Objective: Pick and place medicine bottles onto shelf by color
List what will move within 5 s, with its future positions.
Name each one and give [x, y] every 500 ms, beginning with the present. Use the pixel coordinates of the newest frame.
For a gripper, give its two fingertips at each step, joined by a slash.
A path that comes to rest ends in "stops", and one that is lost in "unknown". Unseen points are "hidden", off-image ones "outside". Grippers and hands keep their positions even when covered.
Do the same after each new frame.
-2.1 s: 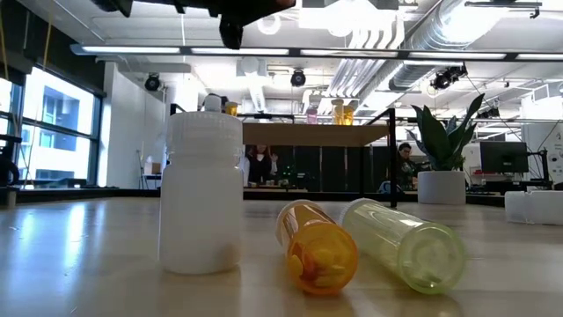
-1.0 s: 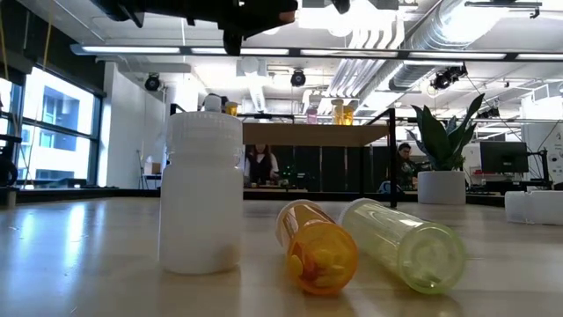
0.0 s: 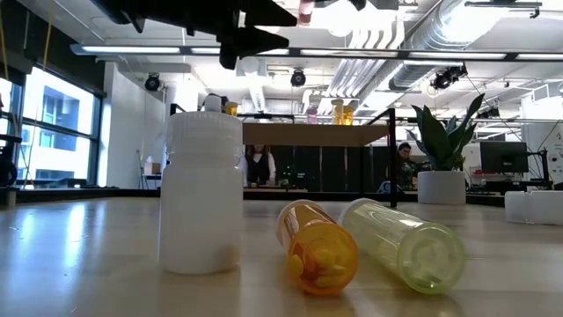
pink pill bottle: [306, 10] hidden [368, 86] [364, 101] [363, 110] stops
robot's left gripper: [289, 42]/[297, 24] [285, 52]/[294, 36] [282, 57]/[292, 43] [280, 59]/[290, 46] [280, 60]/[290, 46] [279, 64]/[289, 51] [279, 65]/[289, 53] [268, 55]/[276, 42] [242, 49]/[246, 33] [233, 41]/[232, 22] [226, 30]/[222, 4]
robot's right gripper: outside/[301, 1] outside [358, 57]/[362, 61] [351, 96]/[354, 98] [352, 104]/[355, 106] [354, 108]/[358, 110] [352, 98]/[358, 103] [354, 77]/[361, 84] [373, 58]/[382, 72] [438, 41]/[449, 62] [541, 5]/[542, 37]

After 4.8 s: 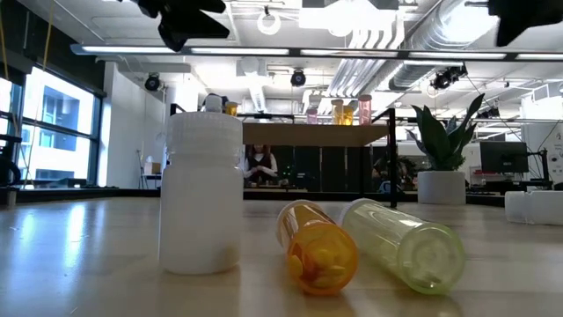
robot's left gripper: [229, 34]/[225, 12] [221, 23]/outside [217, 21]/outside [215, 22]/outside [215, 22]/outside [216, 23]/outside [216, 23]/outside [223, 35]/[228, 0] [230, 31]/outside [237, 16]/outside [237, 13]/outside
robot's right gripper: [494, 20]/[502, 47] outside outside outside outside outside outside outside outside outside outside/[504, 7]

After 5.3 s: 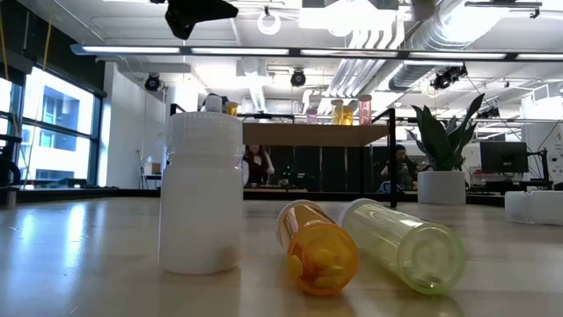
slim tan bottle: [423, 4] [327, 9] [290, 5] [272, 7] [257, 8] [252, 7] [251, 6] [250, 11] [249, 19] [255, 38] [262, 64]
robot's left gripper: [238, 12]/outside [240, 8]/outside outside outside [257, 1]/outside outside outside outside outside [264, 28]/[264, 23] [265, 49]/[266, 44]
robot's right gripper: [410, 5]/[417, 10] [322, 13]/[328, 17] [286, 7]/[289, 12] [264, 12]/[267, 17] [251, 10]/[254, 15] [246, 6]/[249, 12] [246, 7]/[250, 13] [249, 0]/[258, 17] outside/[285, 1] outside/[310, 4] [316, 7]/[320, 16]

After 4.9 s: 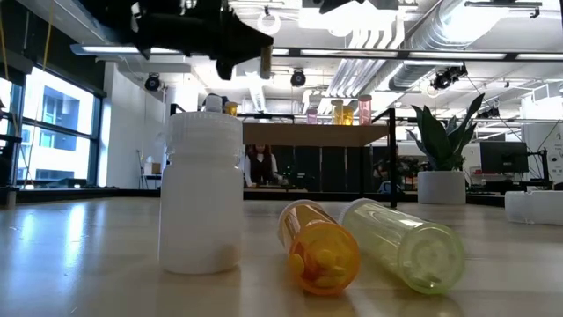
slim tan bottle: [267, 61] [244, 78] [254, 91] [254, 101] [251, 105] stops
robot's left gripper: [272, 48]/[273, 43] [249, 65]/[250, 61] [258, 79]/[261, 76] [257, 87]/[260, 85] [256, 95]/[257, 92] [255, 95]/[257, 93] [253, 99]/[256, 96] [252, 99]/[256, 96] [252, 90]/[257, 83] [247, 70]/[253, 61] [238, 17]/[238, 1]
robot's right gripper: [315, 5]/[320, 15] [317, 12]/[322, 20] [318, 13]/[324, 22] [322, 16]/[327, 24] [322, 16]/[327, 24] [322, 16]/[327, 25] [322, 16]/[327, 25] [322, 16]/[327, 25] [322, 16]/[327, 25] [322, 16]/[327, 25] [326, 16]/[332, 27]

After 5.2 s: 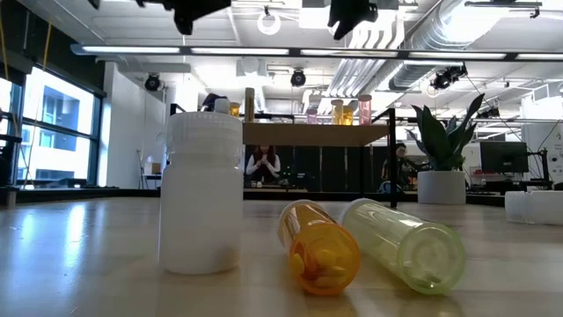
white medicine bottle: [538, 208] [538, 208] [538, 208] [538, 208] [539, 208] [540, 208] [542, 208] [530, 200] [382, 152] [278, 86] [241, 39]
robot's left gripper: [231, 3]/outside outside [191, 3]/outside [191, 0]/outside [191, 1]/outside [191, 6]/outside [191, 8]/outside [191, 8]/outside [191, 9]/outside [191, 11]/outside [189, 16]/[192, 2]
robot's right gripper: [329, 28]/[335, 40] [347, 58]/[356, 70] [414, 84]/[428, 94] [487, 139]/[498, 135] [512, 179]/[514, 172] [517, 194]/[519, 188] [535, 219]/[536, 213] [506, 211]/[508, 209] [343, 148]/[353, 156] [266, 77]/[277, 85] [234, 11]/[243, 21]

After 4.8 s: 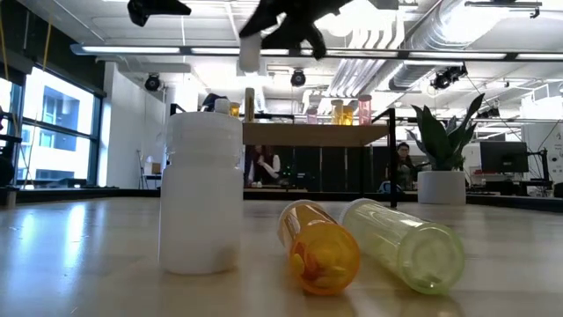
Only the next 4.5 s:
white medicine bottle: [250, 51] [228, 22] [212, 32] [201, 59] [195, 80] [199, 98] [203, 103] [207, 107] stops
robot's left gripper: [191, 12]/outside [186, 9]/outside outside outside stops
robot's right gripper: [242, 37]/[252, 47] outside [199, 20]/[209, 27] [195, 47]/[207, 52] [188, 70]/[201, 74] [190, 86]/[202, 90] [194, 92]/[206, 94] [194, 98]/[212, 102] [193, 88]/[212, 93] [191, 78]/[209, 84]

